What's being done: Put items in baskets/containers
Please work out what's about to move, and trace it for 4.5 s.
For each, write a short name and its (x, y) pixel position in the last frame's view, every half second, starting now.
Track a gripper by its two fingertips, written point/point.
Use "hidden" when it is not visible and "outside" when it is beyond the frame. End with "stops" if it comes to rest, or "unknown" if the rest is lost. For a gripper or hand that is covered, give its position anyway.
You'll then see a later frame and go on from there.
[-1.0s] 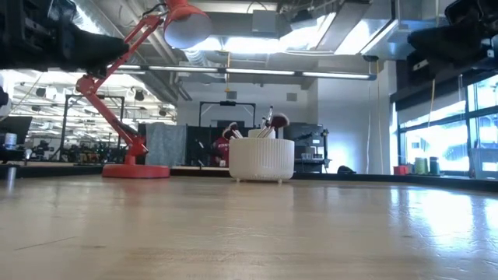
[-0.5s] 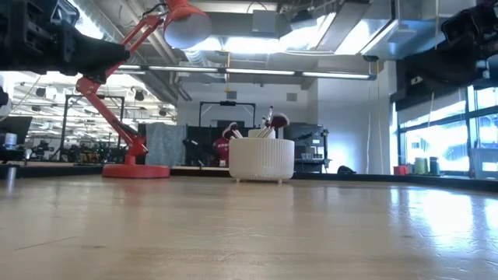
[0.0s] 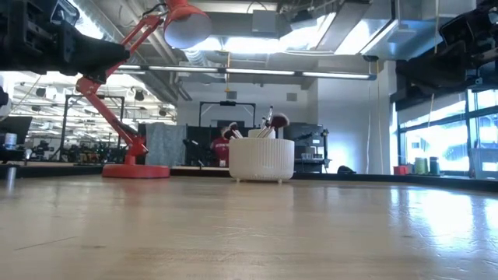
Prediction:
robot's right gripper: (401, 70)/(398, 72) (401, 70)/(398, 72) (401, 70)/(398, 72) (411, 60)/(409, 63) stops

